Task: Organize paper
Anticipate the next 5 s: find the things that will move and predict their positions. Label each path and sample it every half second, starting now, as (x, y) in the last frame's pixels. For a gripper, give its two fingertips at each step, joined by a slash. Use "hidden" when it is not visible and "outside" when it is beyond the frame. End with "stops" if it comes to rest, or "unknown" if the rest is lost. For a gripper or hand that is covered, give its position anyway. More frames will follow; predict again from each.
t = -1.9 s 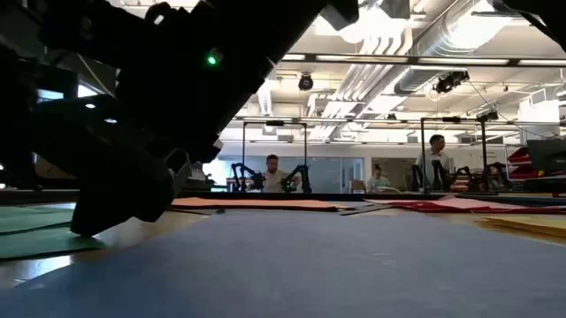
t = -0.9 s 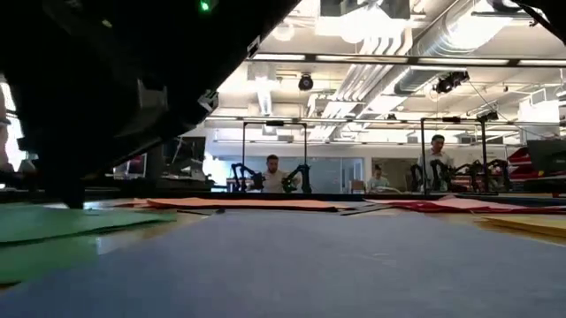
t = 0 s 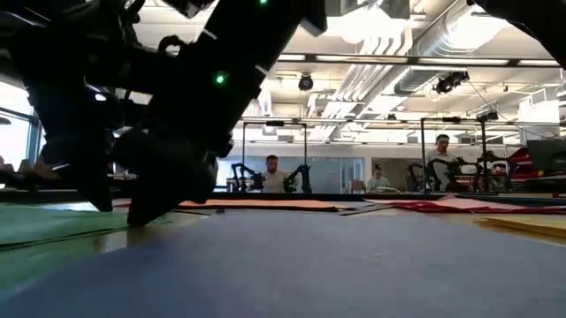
green paper sheet: (35, 249) (34, 247) (39, 247) (46, 247) (41, 245) (29, 239) (19, 233) (17, 229) (22, 228) stops
green paper stack: (55, 222) (53, 221) (53, 220) (53, 218) (49, 217) (38, 216) (34, 214) (44, 214) (51, 215) stops
left gripper: (102, 211)/(110, 210) (67, 188)/(76, 187) (58, 206)/(69, 206) (67, 196)/(77, 197) (37, 187)/(48, 187) outside outside outside outside outside outside
right gripper: (131, 225)/(141, 226) (123, 194)/(134, 196) (118, 208)/(128, 210) (120, 198)/(130, 200) (132, 220)/(142, 222) (89, 224)/(100, 227) (62, 229)/(73, 233) (42, 219)/(55, 224) (18, 200)/(34, 204) outside outside

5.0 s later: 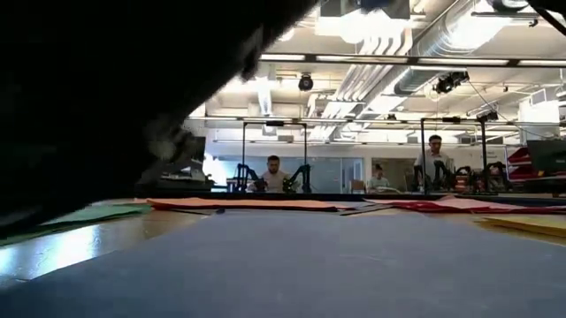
orange paper stack: (241, 203) (241, 203) (241, 203) (241, 203) (241, 203) (241, 203) (229, 203) (205, 202) (181, 202) (167, 202) (162, 201)
left gripper: outside outside (55, 171)/(62, 168) (145, 154)/(152, 150) (185, 159)/(192, 155) (165, 186)/(171, 185) (152, 199)/(159, 198) (146, 197)/(154, 196) (146, 193)/(153, 193) (141, 202)/(148, 202) (140, 202)/(147, 202)
right gripper: outside outside outside (298, 77)/(305, 79) (385, 40)/(392, 42) (359, 93)/(371, 99) (327, 127)/(341, 134) (307, 159)/(319, 164) (290, 190)/(296, 193) (285, 202)/(291, 204) (274, 209)/(281, 211)

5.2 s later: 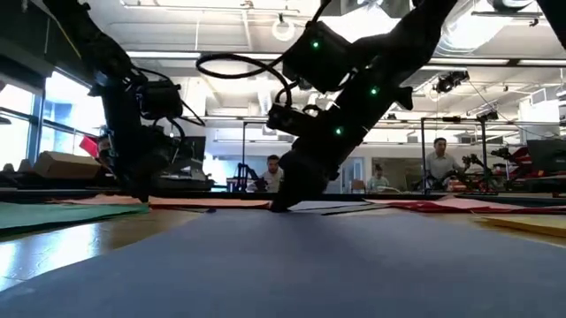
orange paper stack: (163, 201) (163, 201) (163, 201) (163, 201) (167, 201) (170, 201) (175, 202) stops
blue paper stack: (306, 263) (306, 263) (306, 263) (306, 263) (311, 264) (333, 265) (340, 265) (345, 265) stops
blue paper sheet: (277, 206) (281, 210) (284, 214) (311, 224) (309, 236) (323, 257) (323, 253) stops
left gripper: (141, 202)/(148, 202) (141, 202)/(148, 202) (141, 202)/(148, 202) (141, 202)/(148, 202) (144, 202)/(151, 202) (146, 201)/(153, 201) (149, 193)/(157, 193) (163, 152)/(170, 148) (182, 155)/(189, 150) (197, 189)/(204, 185) (213, 217)/(221, 214)
right gripper: (272, 210)/(280, 212) (324, 210)/(333, 211) (376, 209)/(386, 210) (492, 218)/(504, 219) (471, 233)/(488, 235) outside outside (354, 122)/(371, 122) (331, 155)/(345, 158) (304, 173)/(323, 177) (279, 187)/(300, 192)

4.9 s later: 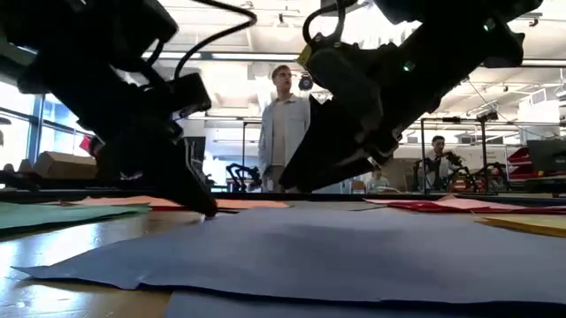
blue paper stack: (345, 265) (330, 266) (316, 267) (317, 267) (322, 267) (327, 267) (327, 265) (309, 264) (300, 264) stops
blue paper sheet: (323, 251) (309, 258) (296, 263) (302, 263) (313, 263) (323, 263) (323, 260) (301, 259) (289, 259) (292, 263) (294, 264)
left gripper: (209, 216)/(216, 213) (214, 217)/(222, 214) (214, 216)/(221, 213) (215, 216)/(222, 213) (215, 217)/(223, 213) (215, 217)/(223, 214) (213, 215)/(222, 212) (212, 212)/(226, 205) (200, 209)/(217, 201) (177, 199)/(193, 194) (193, 171)/(204, 167)
right gripper: (283, 186)/(306, 192) (259, 215)/(272, 220) (291, 199)/(297, 203) (305, 179)/(310, 181) (279, 183)/(285, 186) (253, 188)/(260, 191) (290, 216)/(295, 219) (280, 205)/(287, 207) (286, 161)/(291, 165) (326, 174)/(338, 171) (341, 191)/(353, 188)

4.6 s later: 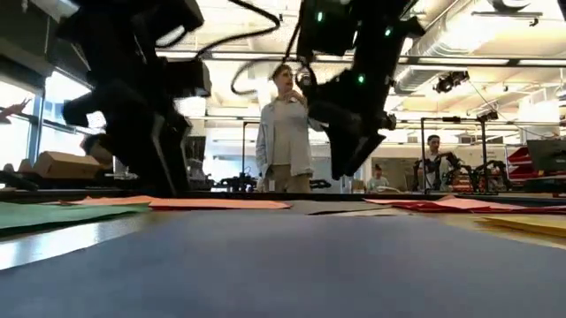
blue paper stack: (299, 267) (299, 267) (299, 267) (303, 264) (311, 261) (317, 263) (324, 266) stops
blue paper sheet: (294, 264) (294, 264) (294, 264) (299, 261) (308, 257) (315, 260) (323, 263) stops
gray paper sheet: (305, 208) (305, 207) (302, 207) (298, 205) (291, 204) (285, 207) (278, 209) stops
left gripper: (172, 197)/(187, 193) (199, 165)/(208, 160) (217, 160)/(223, 156) (230, 173)/(235, 169) (238, 178)/(244, 175) (239, 186)/(246, 185) (240, 195)/(248, 194) (242, 198)/(251, 198) (252, 195)/(258, 194) (247, 199)/(255, 199) (247, 199)/(255, 199)
right gripper: (336, 179)/(349, 175) (342, 194)/(354, 191) (344, 204)/(355, 203) (339, 202)/(349, 201) (332, 197)/(341, 197) (321, 194)/(329, 195) (311, 192)/(316, 193) (306, 194)/(311, 196) (305, 195)/(310, 196) (302, 192)/(307, 194) (299, 177)/(303, 179)

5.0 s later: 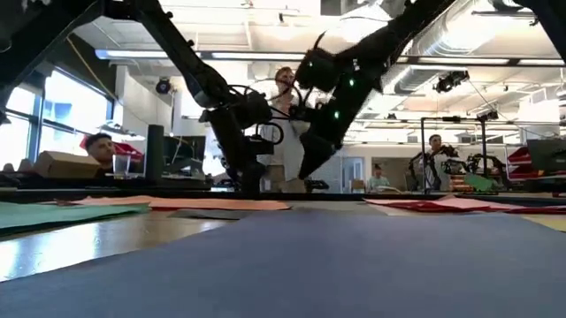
orange paper stack: (179, 202) (179, 202) (179, 202) (170, 201) (172, 202) (172, 202) (172, 203) (172, 203) (172, 203) (164, 203) (159, 202)
gray paper sheet: (276, 210) (276, 210) (276, 210) (280, 209) (282, 209) (294, 207) (301, 208) (309, 209) (317, 209) (311, 208) (302, 207)
right gripper: (299, 177)/(303, 179) (317, 189)/(323, 190) (335, 201)/(342, 201) (323, 200)/(329, 201) (348, 198)/(356, 198) (347, 205)/(355, 204) (351, 200)/(358, 199) (361, 199)/(368, 199) (394, 217)/(409, 217) (370, 212)/(380, 214) (351, 205)/(361, 214)

